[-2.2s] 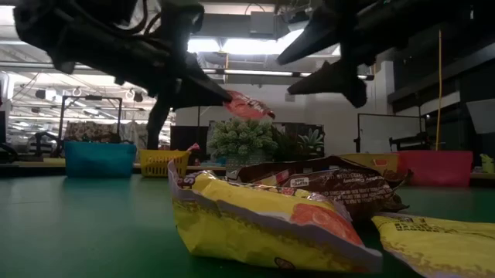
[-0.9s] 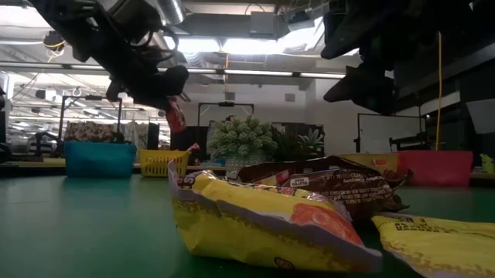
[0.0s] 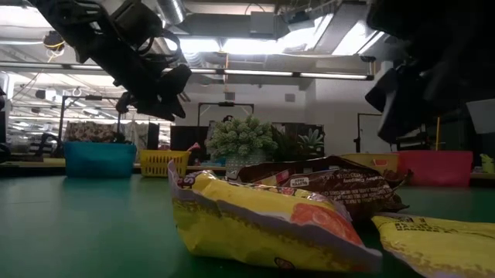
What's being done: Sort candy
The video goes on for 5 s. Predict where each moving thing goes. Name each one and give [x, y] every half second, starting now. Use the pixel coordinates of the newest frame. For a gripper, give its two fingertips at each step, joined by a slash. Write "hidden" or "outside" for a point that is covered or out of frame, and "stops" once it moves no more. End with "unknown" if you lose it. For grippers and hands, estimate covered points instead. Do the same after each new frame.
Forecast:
small brown candy bar: [379, 202] [379, 202] [379, 202] [381, 161] [382, 119] [386, 88] [400, 99] [411, 107] hidden hidden hidden
robot's right gripper: [428, 105]/[384, 137] [402, 152]/[355, 156] [392, 211]/[351, 197] [373, 202]/[354, 195] [365, 145]/[352, 142] [388, 90]/[387, 87] [397, 102]/[403, 100] [406, 113]/[413, 113] [403, 114]/[416, 113] [356, 71]/[369, 92] [330, 36]/[335, 69]

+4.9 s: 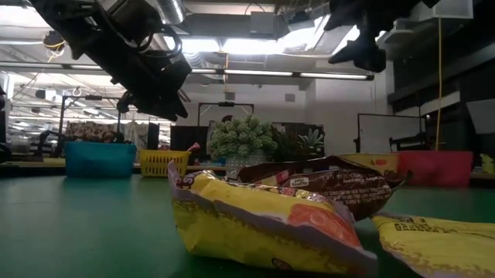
yellow candy packet: [447, 247] [447, 247] [447, 247] [436, 231] [415, 213] [396, 154] [378, 84] [364, 76] [362, 115] [360, 153] [363, 155]
brown PayDay candy bar: [321, 188] [321, 188] [321, 188] [319, 186] [302, 183] stops
robot's left gripper: [178, 118]/[186, 116] [183, 116]/[191, 113] [203, 63]/[205, 48] [196, 54]/[198, 39] [196, 54]/[197, 39] [195, 52]/[195, 37] [204, 46]/[201, 22] outside outside outside [205, 62]/[137, 33]
robot's right gripper: [326, 28]/[331, 60] [418, 53]/[393, 100] outside/[466, 132] outside outside/[464, 261] outside [442, 43]/[439, 45] [379, 87]/[379, 87] [373, 111]/[374, 111] [368, 116]/[376, 116] [366, 116]/[377, 118]

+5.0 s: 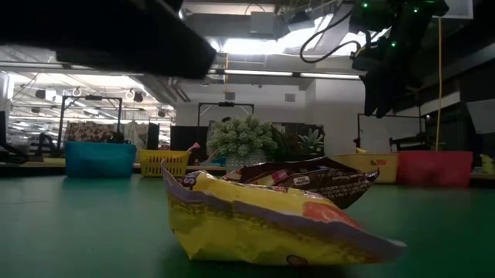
yellow packet with purple trim: [271, 222] [285, 212] [316, 208] [363, 120] [380, 68] [380, 68] [386, 62] [393, 57] [397, 56] [377, 76] [363, 96]
robot's left gripper: [205, 62]/[137, 33] [228, 209]/[184, 249] [251, 237]/[242, 253] [321, 120]/[321, 120] [361, 57]/[361, 57] [373, 44]/[373, 44] [373, 44]/[373, 44] [376, 30]/[376, 30] [374, 33]/[377, 28] [364, 55]/[385, 28] [363, 58]/[385, 31]
robot's right gripper: [366, 116]/[377, 118] [365, 115]/[377, 120] [365, 111]/[378, 120] [362, 87]/[370, 106] outside outside/[400, 29] outside/[396, 41] [412, 13]/[404, 26] [409, 19]/[408, 20] [392, 19]/[392, 19] [364, 84]/[364, 84]

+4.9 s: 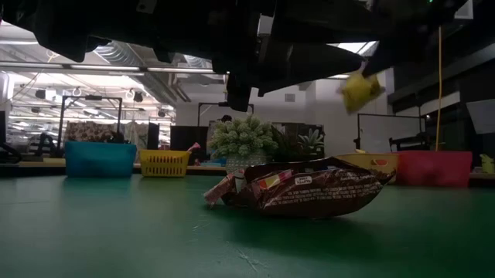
yellow packet with purple trim: [361, 91] [371, 117] [377, 142] [382, 154] stops
brown PayDay candy bar: [307, 188] [307, 188] [307, 188] [307, 188] [303, 188] [302, 187] [310, 176] [352, 124] [362, 104] [364, 103] [365, 102]
robot's left gripper: [363, 58]/[385, 31] [363, 61]/[384, 35] [361, 68]/[382, 43] [347, 54]/[364, 48] [284, 169]/[290, 185] [279, 193]/[282, 204] [291, 189]/[292, 191] [337, 122]/[339, 122] [347, 102]/[350, 101] stops
robot's right gripper: [363, 74]/[363, 74] [368, 104]/[368, 104] [363, 112]/[368, 113] [356, 110]/[373, 117] [353, 105]/[369, 118] [352, 103]/[369, 117] [358, 79]/[373, 104] [394, 30]/[391, 76] [422, 62]/[396, 105] [430, 72]/[392, 117] [424, 92]/[409, 107]

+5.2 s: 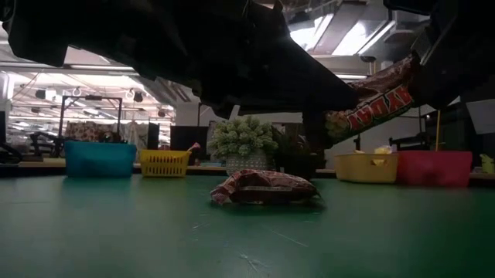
brown PayDay candy bar: [367, 101] [367, 103] [371, 50] [389, 76] [408, 102] [418, 118] hidden hidden hidden hidden hidden
brown PayDay candy bar: [265, 188] [265, 188] [265, 188] [265, 188] [265, 188] [265, 188] [265, 188] [265, 188] [268, 189] [284, 177] [312, 149]
robot's left gripper: [348, 101]/[351, 99] [344, 104]/[354, 98] [340, 107]/[360, 94] [340, 107]/[360, 94] [340, 108]/[360, 96] [333, 122]/[352, 117] [309, 143]/[323, 150] [290, 161]/[302, 170] [267, 204]/[278, 212] [288, 198]/[297, 199] [321, 159]/[332, 155]
robot's right gripper: [418, 98]/[415, 101] [417, 99]/[416, 100] [412, 48]/[412, 48] [404, 85]/[404, 85] [419, 99]/[419, 99] [418, 108]/[429, 106] [407, 112]/[426, 112] [402, 111]/[421, 113] [402, 111]/[421, 114] [360, 79]/[374, 102] [377, 53]/[375, 95]

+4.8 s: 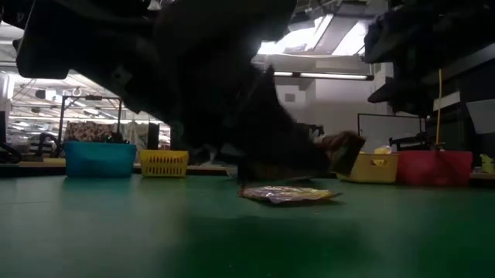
brown PayDay candy bar: [303, 159] [325, 133] [329, 126] [336, 118] [340, 105] [346, 100] [372, 86] [374, 98] [385, 116] [394, 127] hidden
robot's left gripper: [311, 173]/[322, 171] [334, 144]/[346, 137] [340, 136]/[352, 128] [347, 132]/[359, 122] [353, 117]/[365, 105] [352, 118]/[367, 103] [342, 135]/[365, 116] [342, 135]/[365, 115] [339, 142]/[361, 124] stops
robot's right gripper: [368, 64]/[371, 101] [395, 40]/[380, 90] [381, 64]/[355, 105] [381, 90]/[355, 118] [367, 97]/[355, 112] [367, 103]/[363, 107] [378, 79]/[375, 83] [380, 93]/[382, 93] [393, 107]/[396, 107] [400, 120]/[404, 121] [397, 119]/[411, 122]

